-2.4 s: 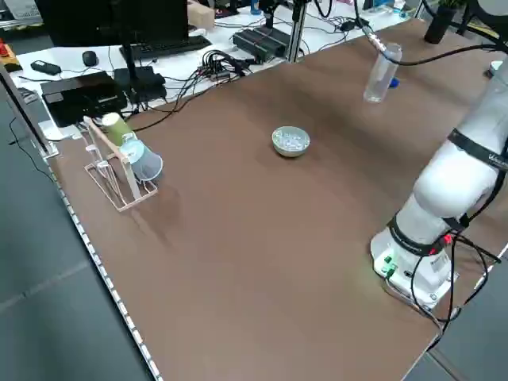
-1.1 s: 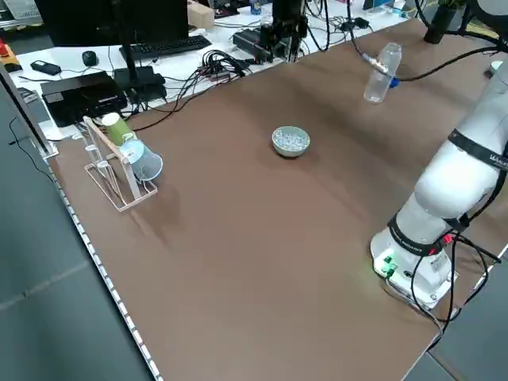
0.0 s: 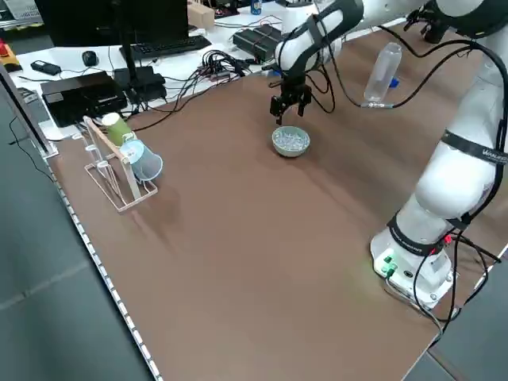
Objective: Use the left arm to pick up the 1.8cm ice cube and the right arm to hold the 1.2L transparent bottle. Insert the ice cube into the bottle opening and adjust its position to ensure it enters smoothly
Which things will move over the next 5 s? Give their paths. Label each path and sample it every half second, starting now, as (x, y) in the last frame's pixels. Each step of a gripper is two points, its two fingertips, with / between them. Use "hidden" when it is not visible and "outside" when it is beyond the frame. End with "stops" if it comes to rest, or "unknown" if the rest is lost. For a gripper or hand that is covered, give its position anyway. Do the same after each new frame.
left black gripper: (279, 124)/(301, 116) (280, 133)/(301, 126) (280, 139)/(301, 131) (280, 142)/(301, 133) (281, 144)/(300, 135) (283, 144)/(298, 136) (285, 143)/(297, 136) (286, 142)/(295, 136) (286, 138)/(294, 134) (285, 135)/(293, 131) (285, 130)/(292, 127)
right black gripper: (406, 29)/(435, 43) (398, 49)/(425, 64) (391, 60)/(416, 76) (386, 66)/(407, 81) (381, 70)/(399, 85) (379, 70)/(396, 86) (378, 71)/(394, 85) (377, 71)/(392, 84) (377, 71)/(391, 83) stops

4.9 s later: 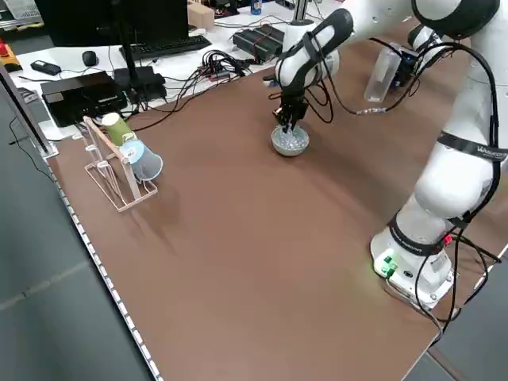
clear ice cube: (289, 130) (288, 122) (287, 114) (287, 107) (287, 101) (286, 98) stops
left black gripper: (285, 132)/(292, 129) (284, 123)/(291, 120) (283, 115)/(290, 111) (283, 108)/(290, 105) (283, 102)/(290, 99) (283, 99)/(290, 95) stops

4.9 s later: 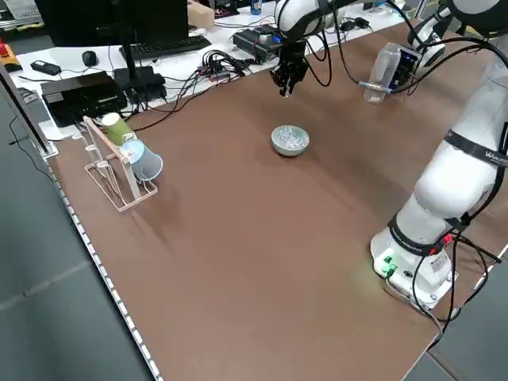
clear ice cube: (286, 95) (288, 93) (290, 90) (301, 81) (326, 61) (350, 40) (366, 37) (382, 34) (391, 35) (396, 38) (396, 40)
left black gripper: (283, 96)/(290, 93) (285, 93)/(292, 90) (287, 91)/(294, 88) (298, 81)/(305, 78) (323, 61)/(330, 58) (348, 40)/(354, 38) (364, 37)/(370, 35) (379, 34)/(385, 32) (389, 35)/(394, 33) (395, 38)/(399, 35) (395, 40)/(399, 38)

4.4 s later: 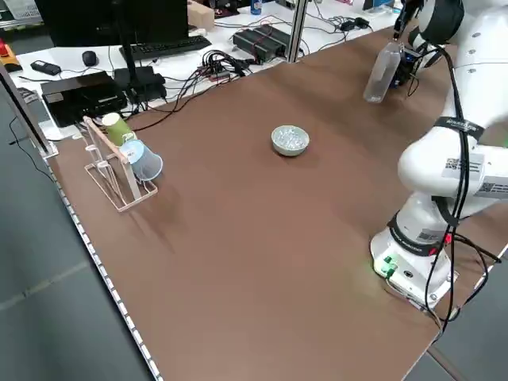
clear ice cube: (396, 37) (396, 39) (396, 42) (395, 44) (395, 45) (394, 47) (379, 85) (374, 96) stops
left black gripper: (395, 37)/(399, 35) (395, 39)/(399, 37) (395, 42)/(399, 39) (394, 44)/(399, 41) (393, 45)/(399, 42) (392, 47)/(399, 43) (389, 46)/(404, 42) (379, 39)/(400, 33) (364, 29)/(385, 23) (345, 20)/(365, 13) (329, 18)/(349, 11)
right black gripper: (376, 71)/(389, 82) (376, 71)/(389, 82) (376, 71)/(389, 82) (376, 72)/(389, 82) (376, 72)/(389, 82) (376, 72)/(389, 83) (376, 72)/(389, 83) (378, 70)/(392, 83) (385, 60)/(403, 73) (395, 45)/(418, 55) (411, 39)/(439, 48)

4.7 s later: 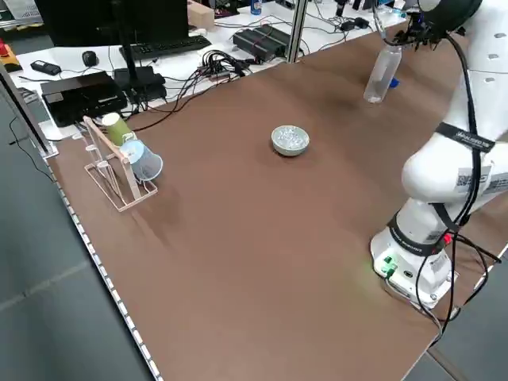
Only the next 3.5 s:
left black gripper: (338, 17)/(356, 10) (324, 19)/(344, 12) (309, 20)/(332, 15) (294, 22)/(320, 17) (290, 25)/(315, 19) (285, 28)/(311, 21) stops
right black gripper: (399, 40)/(425, 48) (419, 38)/(449, 48) (439, 36)/(474, 48) (460, 34)/(498, 48) stops

